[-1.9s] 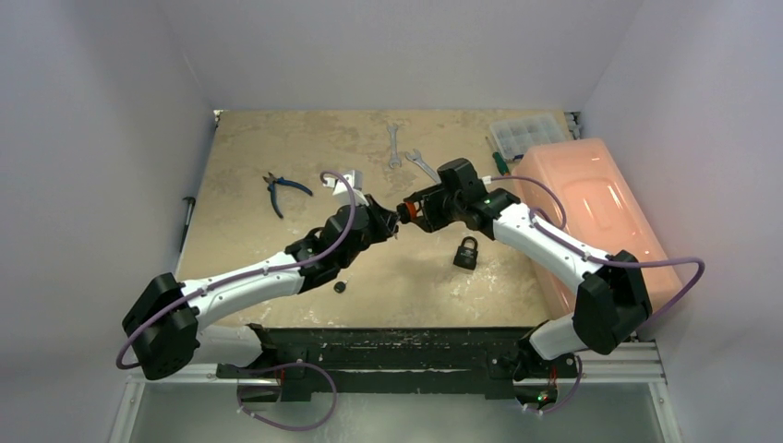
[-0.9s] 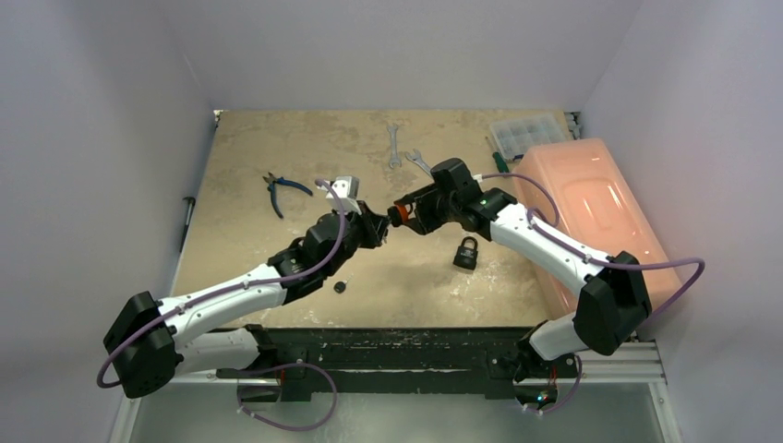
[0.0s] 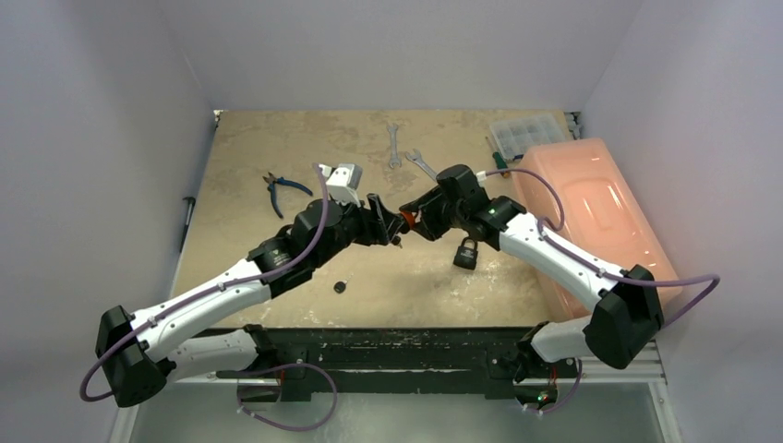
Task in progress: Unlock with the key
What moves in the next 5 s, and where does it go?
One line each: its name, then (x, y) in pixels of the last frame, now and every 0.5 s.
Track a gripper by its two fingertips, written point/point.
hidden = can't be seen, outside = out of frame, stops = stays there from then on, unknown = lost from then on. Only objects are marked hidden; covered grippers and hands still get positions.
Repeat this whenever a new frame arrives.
orange padlock: (411, 219) (411, 210) (411, 205) (407, 191) (406, 182) (406, 184) (405, 185) (405, 190) (405, 196) stops
bunch of black-headed keys: (399, 236) (401, 230) (394, 231) (389, 219) (387, 221) (388, 226) (386, 223) (389, 227) stops
robot's left gripper: (380, 214)/(402, 218) (387, 218)/(408, 222) (408, 215)/(412, 216) (402, 202)/(408, 204) (403, 196)/(406, 199) (404, 198)/(406, 202) (405, 198)/(406, 202) (406, 198)/(407, 202) (394, 200)/(405, 214) (382, 206)/(392, 220) (391, 215)/(393, 217)
robot's right gripper: (403, 209)/(411, 225) (404, 199)/(412, 214) (405, 198)/(415, 211) (406, 181)/(423, 196) (409, 202)/(415, 193) (407, 194)/(409, 183) (403, 185)/(404, 179) (397, 182)/(397, 180) (397, 191)/(399, 188) stops

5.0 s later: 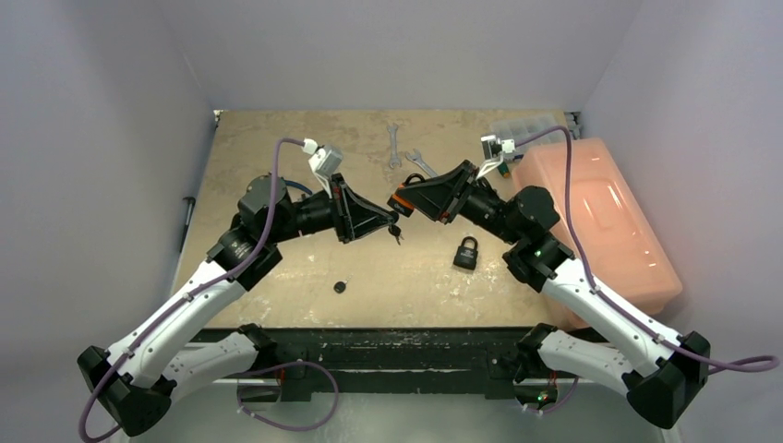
orange padlock: (405, 197) (407, 194) (406, 193) (404, 190) (405, 188) (406, 189) (402, 196) (400, 199) (397, 201) (393, 203) (390, 202)
bunch of black-headed keys: (394, 228) (394, 226) (393, 224) (390, 220) (389, 218) (391, 217) (389, 226) (388, 228) (385, 230) (378, 232) (374, 233)
robot's left gripper: (391, 215)/(393, 217) (393, 213)/(393, 214) (393, 212)/(393, 213) (389, 208)/(390, 209) (372, 201)/(392, 216) (368, 197)/(393, 216) (378, 199)/(404, 217) (386, 197)/(410, 214) (396, 203)/(409, 213) (391, 209)/(404, 218) (387, 208)/(400, 218)
robot's right gripper: (399, 190)/(401, 187) (400, 187)/(402, 185) (400, 186)/(403, 184) (398, 181)/(403, 181) (399, 181)/(404, 182) (400, 180)/(405, 181) (395, 192)/(401, 194) (393, 194)/(399, 196) (391, 195)/(397, 197) (378, 192)/(405, 200) (389, 190)/(411, 194)

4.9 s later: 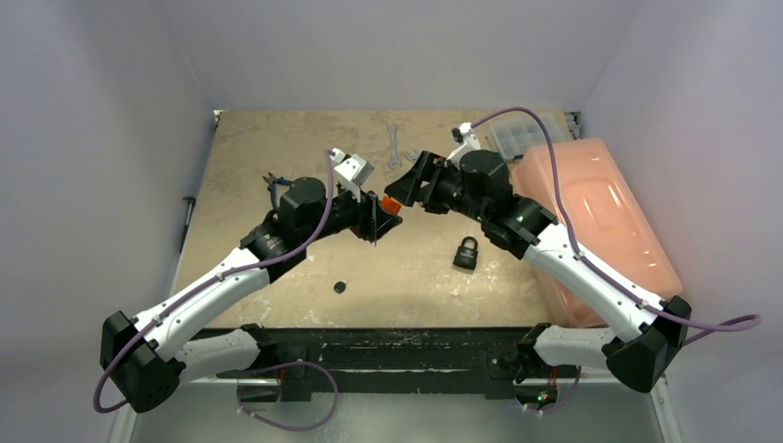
orange padlock: (390, 202) (389, 204) (389, 206) (388, 208) (389, 210) (390, 213) (391, 220) (391, 223) (388, 215) (388, 220) (389, 225)
bunch of black-headed keys: (374, 233) (372, 235) (372, 235) (372, 236) (373, 238) (375, 242) (379, 251) stops
robot's left gripper: (388, 207)/(400, 217) (386, 210)/(399, 220) (386, 210)/(399, 220) (386, 210)/(399, 221) (388, 213)/(400, 223) (389, 214)/(400, 225) (395, 222)/(403, 235) (398, 231)/(403, 246) (390, 221)/(399, 234) (391, 225)/(400, 238) (392, 229)/(400, 243)
robot's right gripper: (387, 189)/(410, 194) (395, 191)/(411, 193) (385, 188)/(398, 189) (384, 195)/(397, 196) (380, 196)/(392, 197) (379, 194)/(385, 195) (383, 203)/(383, 203) (382, 214)/(385, 211) (395, 225)/(408, 218) (389, 209)/(411, 204) (382, 207)/(401, 204)

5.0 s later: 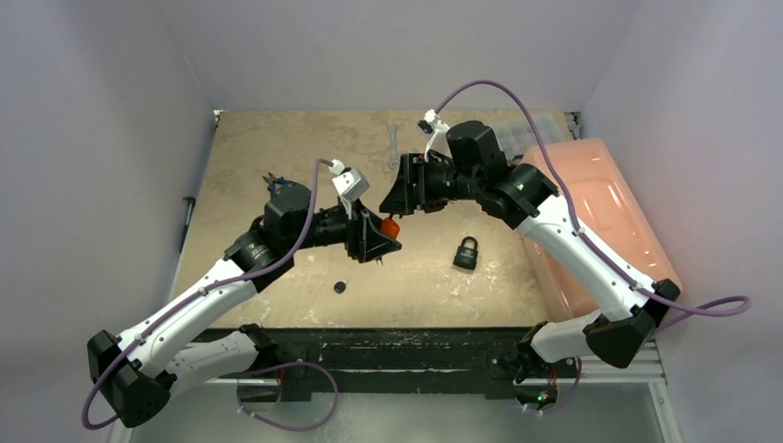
orange padlock: (389, 225) (389, 224) (390, 223) (392, 223) (392, 227) (393, 230) (379, 228) (355, 222) (339, 215) (344, 207) (351, 203)
bunch of black-headed keys: (379, 255) (378, 253) (376, 251) (378, 250) hidden hidden hidden (343, 246) (339, 238) (338, 230) (340, 226)
robot's left gripper: (392, 230)/(400, 243) (391, 227)/(399, 240) (392, 226)/(401, 240) (393, 225)/(402, 239) (395, 228)/(403, 242) (394, 232)/(402, 246) (355, 223)/(379, 250) (301, 222)/(336, 243) stops
robot's right gripper: (381, 206)/(400, 204) (385, 198)/(413, 196) (394, 201)/(413, 200) (389, 203)/(403, 203) (387, 206)/(391, 206) (386, 214)/(389, 214) (380, 207)/(383, 206) (354, 208)/(357, 208) (336, 205)/(339, 205) (345, 194)/(347, 195) (347, 176)/(372, 181)

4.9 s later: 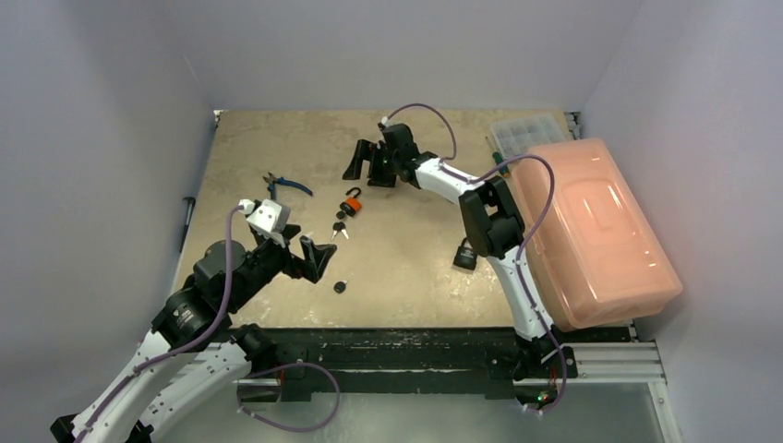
black padlock: (466, 255) (466, 255) (466, 255) (466, 255) (466, 255) (466, 255) (436, 236) (411, 221) (402, 211) (400, 206) (398, 206)
robot's left gripper: (300, 227)/(336, 245) (300, 226)/(335, 245) (301, 226)/(336, 245) (302, 227)/(337, 245) (301, 227)/(337, 245) (301, 227)/(337, 245) (301, 227)/(337, 245) (302, 227)/(337, 245) (340, 220)/(371, 234) (370, 213)/(396, 223) (381, 212)/(402, 221)
robot's right gripper: (345, 177)/(369, 183) (357, 163)/(384, 166) (398, 173)/(432, 176) (449, 242)/(484, 251) (455, 250)/(487, 259) (459, 253)/(477, 258) (427, 235)/(445, 240) (403, 219)/(415, 226) (395, 207)/(406, 215) stops

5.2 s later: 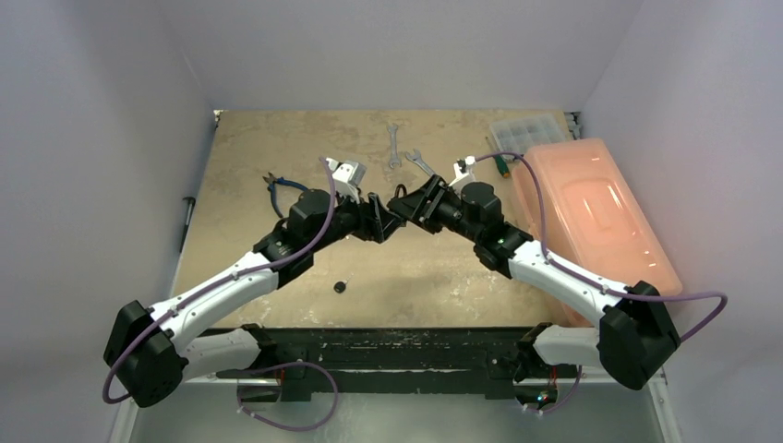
black padlock: (398, 206) (399, 204) (393, 211) (387, 220) (387, 227) stops
robot's left gripper: (384, 211)/(403, 219) (395, 212)/(400, 214) (389, 212)/(397, 215) (382, 224)/(391, 225) (384, 229)/(392, 232) (384, 229)/(393, 231) (374, 224)/(396, 228) (345, 192)/(382, 198) (278, 199)/(321, 201) (233, 206)/(278, 194) (227, 206)/(272, 193)
robot's right gripper: (391, 203)/(401, 211) (390, 201)/(401, 210) (392, 195)/(410, 208) (425, 203)/(449, 215) (434, 214)/(461, 225) (434, 216)/(461, 227) (433, 216)/(460, 227) (433, 198)/(461, 211) (380, 217)/(414, 229) (347, 269)/(377, 275) (341, 278)/(367, 284)

